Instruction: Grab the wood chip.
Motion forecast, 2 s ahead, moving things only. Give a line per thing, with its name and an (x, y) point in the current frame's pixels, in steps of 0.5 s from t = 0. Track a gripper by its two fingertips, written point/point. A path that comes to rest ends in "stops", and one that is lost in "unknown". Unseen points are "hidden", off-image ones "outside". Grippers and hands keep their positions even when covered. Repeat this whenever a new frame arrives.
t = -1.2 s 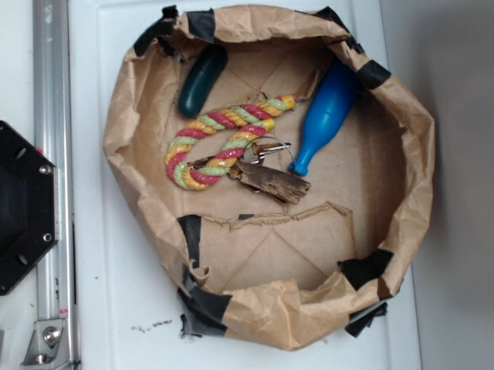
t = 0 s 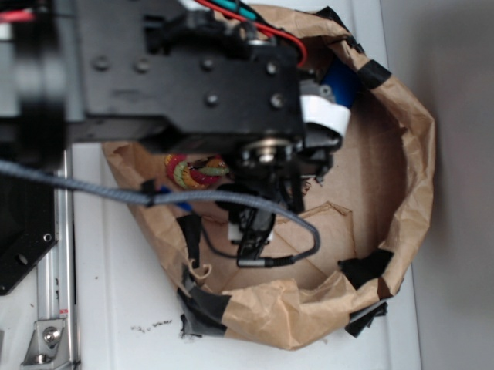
blue plastic bottle: (326, 113) (330, 113) (343, 116) stops
metal keys on a ring: (249, 156) (249, 156) hidden hidden (249, 231)
robot's right gripper: (257, 133)/(261, 208) (267, 153)/(263, 216) (275, 169)/(272, 214) (273, 174)/(272, 210) (269, 157)/(270, 198)

